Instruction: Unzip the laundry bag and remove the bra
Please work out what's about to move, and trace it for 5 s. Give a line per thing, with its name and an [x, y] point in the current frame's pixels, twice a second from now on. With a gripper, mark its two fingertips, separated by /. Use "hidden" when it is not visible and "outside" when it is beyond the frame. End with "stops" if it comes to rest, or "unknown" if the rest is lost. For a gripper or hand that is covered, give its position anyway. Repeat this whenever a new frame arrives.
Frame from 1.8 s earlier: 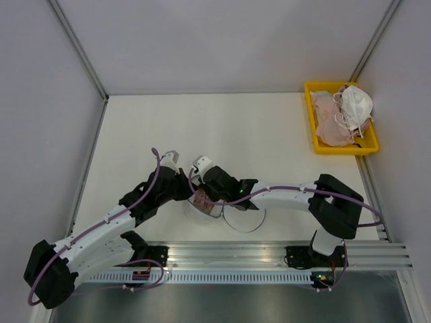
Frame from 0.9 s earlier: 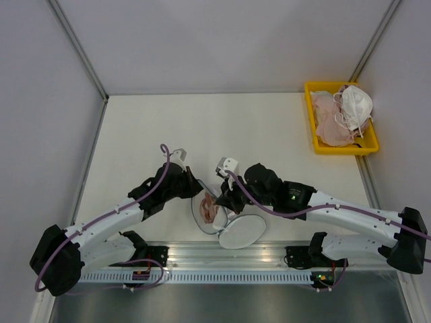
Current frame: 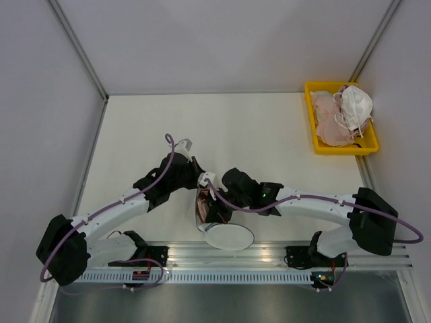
white mesh laundry bag: [220, 221] [216, 222] [240, 206] [242, 203] [241, 203] [241, 202] [241, 202] [240, 203] [236, 208] [229, 214] [230, 216]
pink bra: [204, 206] [201, 196] [216, 181] [224, 182] [225, 184] [222, 176] [235, 149] [272, 114] [326, 76] [357, 85] [360, 92]
robot's left gripper: [210, 177]/[210, 177] [211, 179]/[211, 179] [211, 181]/[211, 181] [212, 182]/[212, 182] [211, 183]/[211, 183] [212, 183]/[212, 183] [212, 183]/[212, 183] [212, 182]/[212, 182] [211, 182]/[211, 182] [206, 187]/[206, 187] [206, 189]/[206, 189]
robot's right gripper: [206, 221]/[206, 221] [202, 194]/[202, 194] [225, 167]/[225, 167] [238, 162]/[238, 162] [240, 171]/[240, 171] [221, 148]/[221, 148] [241, 119]/[241, 119] [287, 73]/[287, 73] [346, 29]/[346, 29] [394, 29]/[394, 29] [374, 54]/[374, 54]

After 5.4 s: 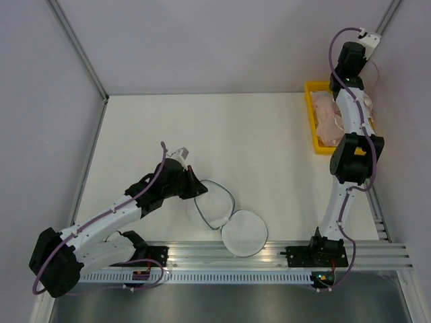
white mesh laundry bag: [230, 217] [228, 215] [223, 213] [218, 211] [215, 215] [212, 216] [207, 211] [207, 210] [209, 206] [220, 190] [213, 188]
pink bra: [354, 100] [343, 101] [338, 102] stops
robot's left gripper: [207, 189]/[207, 189] [207, 186]/[207, 186] [205, 186]/[205, 186] [198, 182]/[198, 182] [192, 186]/[192, 186] [182, 191]/[182, 191] [177, 187]/[177, 187] [177, 187]/[177, 187] [179, 188]/[179, 188] [194, 188]/[195, 187] [198, 184]/[206, 174]
robot's right gripper: [355, 66]/[355, 66] [328, 80]/[348, 89] [282, 83]/[308, 90] [232, 184]/[252, 178] [238, 203]/[256, 203] [236, 212]/[253, 214] [239, 223]/[255, 225] [239, 224]/[248, 225] [247, 216]/[247, 216] [255, 180]/[255, 180] [238, 172]/[238, 172]

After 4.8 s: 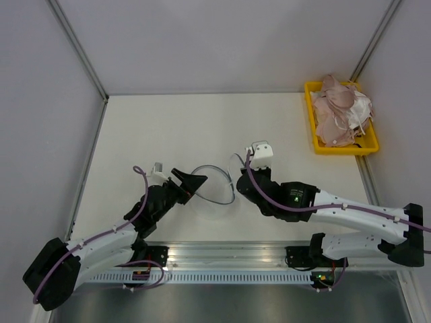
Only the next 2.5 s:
robot's left gripper: [198, 186]/[206, 176] [196, 179]/[202, 170] [195, 180]/[201, 171] [195, 181]/[200, 173] [193, 185]/[200, 177] [194, 178]/[204, 177]
robot's right gripper: [247, 173]/[247, 173] [219, 176]/[219, 176] [195, 187]/[195, 187] [191, 197]/[204, 183] [221, 189]/[239, 172] [251, 184]/[272, 173]

